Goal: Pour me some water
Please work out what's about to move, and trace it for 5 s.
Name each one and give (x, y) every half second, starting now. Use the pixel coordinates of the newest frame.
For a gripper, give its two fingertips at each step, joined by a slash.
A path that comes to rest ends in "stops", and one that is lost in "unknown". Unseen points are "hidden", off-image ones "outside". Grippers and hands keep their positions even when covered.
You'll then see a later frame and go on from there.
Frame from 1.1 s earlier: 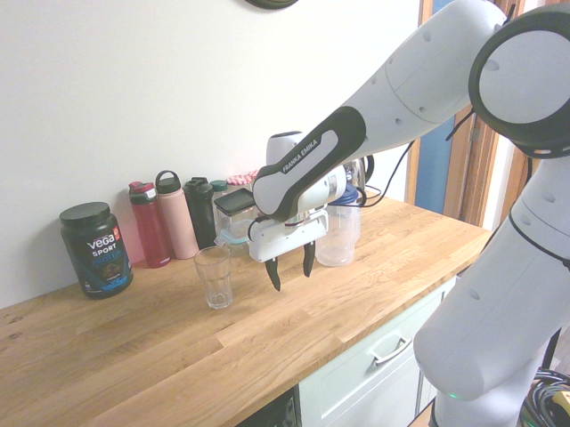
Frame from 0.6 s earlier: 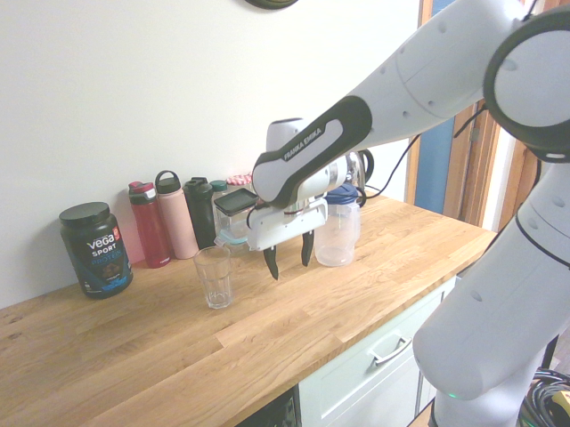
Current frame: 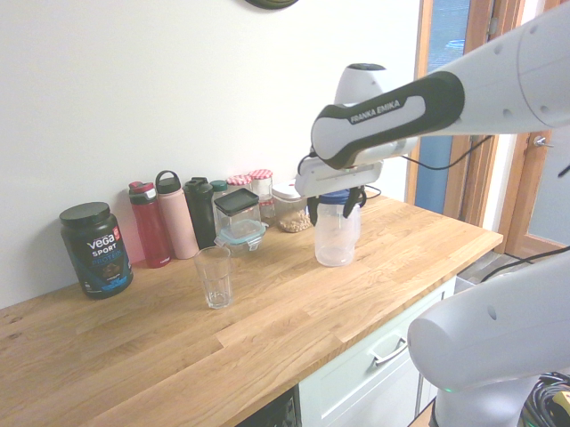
clear pitcher with blue lid: (335, 225) (335, 225) (335, 225) (335, 223) (334, 220) (330, 212) (311, 208) (276, 222) (256, 231) (260, 234) (263, 231)
robot gripper: (314, 226)/(345, 218) (336, 226)/(366, 218) (337, 233)/(363, 224) (341, 229)/(360, 222) (344, 228)/(357, 221) (344, 218)/(351, 213) (329, 207)/(335, 203) (296, 213)/(301, 209) (273, 217)/(279, 212) (271, 215)/(276, 210) (273, 211)/(278, 206)

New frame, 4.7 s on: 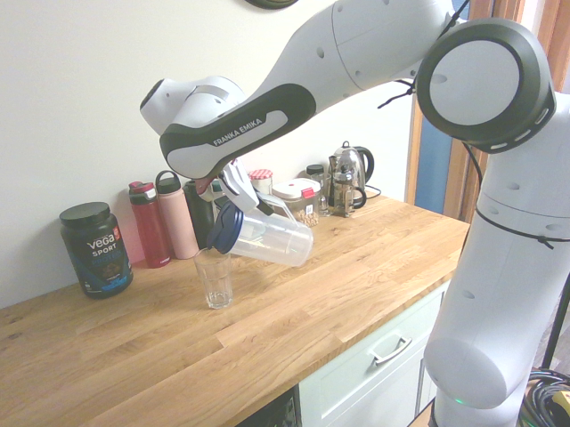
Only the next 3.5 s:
clear pitcher with blue lid: (262, 235) (265, 228) (269, 218) (298, 212) (323, 211) (327, 203) (328, 216) (328, 222)
robot gripper: (270, 214)/(274, 209) (276, 208)/(280, 204) (284, 201)/(289, 197) (314, 201)/(319, 197) (335, 206)/(341, 202) (334, 206)/(341, 204) (334, 220)/(342, 217) (334, 225)/(346, 220)

